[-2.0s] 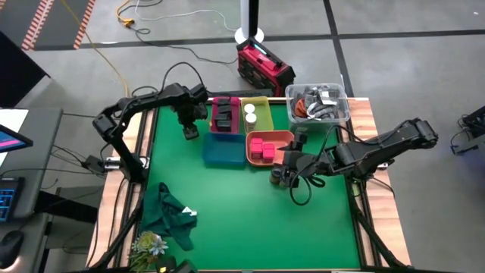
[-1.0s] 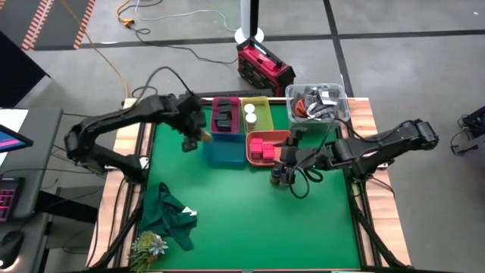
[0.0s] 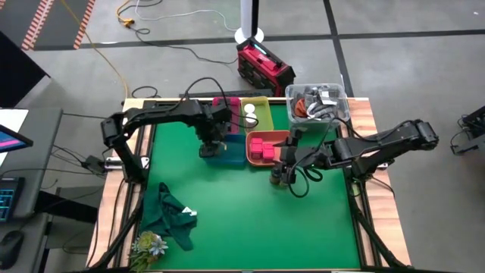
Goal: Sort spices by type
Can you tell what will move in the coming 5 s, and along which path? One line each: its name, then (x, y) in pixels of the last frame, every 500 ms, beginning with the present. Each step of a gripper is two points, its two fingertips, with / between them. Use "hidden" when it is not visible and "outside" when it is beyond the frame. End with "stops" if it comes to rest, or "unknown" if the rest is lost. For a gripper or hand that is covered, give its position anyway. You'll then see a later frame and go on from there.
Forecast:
black-lidded brown spice jar: (275, 177) (275, 177) (275, 177) (275, 177) (275, 177) (275, 177) (275, 177) (270, 175) (253, 164) (230, 149) (223, 146)
robot's left gripper: (213, 140)/(212, 150) (216, 128)/(215, 142) (255, 146)/(252, 161) (272, 156)/(268, 171) (283, 167)/(278, 180) (282, 169)/(276, 182) (280, 172)/(275, 183) (276, 171)/(273, 180) (259, 160)/(256, 169) (240, 139)/(240, 148) (227, 134)/(230, 143)
robot's right gripper: (270, 161)/(273, 145) (270, 161)/(273, 145) (280, 159)/(283, 144) (292, 160)/(297, 146) (296, 161)/(301, 147) (295, 162)/(299, 148) (295, 162)/(299, 148) (294, 162)/(298, 148) (293, 162)/(298, 148) (293, 166)/(297, 151) (291, 166)/(295, 151)

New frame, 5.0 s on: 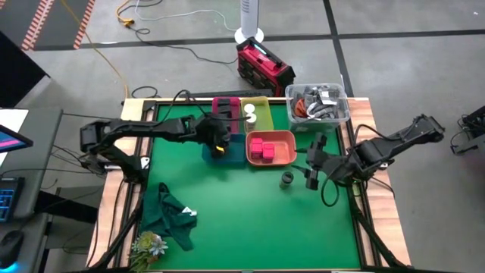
black-lidded green spice jar: (286, 180) (286, 180) (286, 180) (286, 180) hidden hidden (271, 177) (260, 168) (241, 153) (236, 149) (236, 148)
robot's left gripper: (227, 134)/(230, 143) (227, 135)/(230, 145) (229, 123)/(232, 137) (233, 140)/(234, 155) (220, 138)/(221, 152) (218, 140)/(219, 154) (217, 141)/(218, 155) (215, 145)/(216, 158) (200, 139)/(203, 152) stops
robot's right gripper: (291, 166)/(295, 151) (291, 165)/(295, 150) (291, 165)/(295, 150) (287, 170)/(291, 156) (285, 185)/(286, 168) (287, 188)/(285, 170) (284, 186)/(283, 174) (255, 171)/(253, 158) (240, 154)/(238, 142) (238, 150)/(236, 139) (238, 152)/(235, 138)

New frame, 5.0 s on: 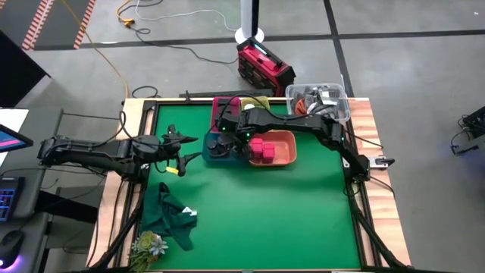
robot's left gripper: (199, 139)/(202, 152) (192, 135)/(196, 148) (198, 146)/(201, 158) (189, 148)/(192, 159) (188, 155)/(188, 167) stops
robot's right gripper: (238, 152)/(235, 138) (244, 142)/(245, 127) (270, 154)/(274, 140) (290, 165)/(293, 151) (298, 164)/(298, 152) (294, 170)/(296, 158) (296, 174)/(299, 161) stops

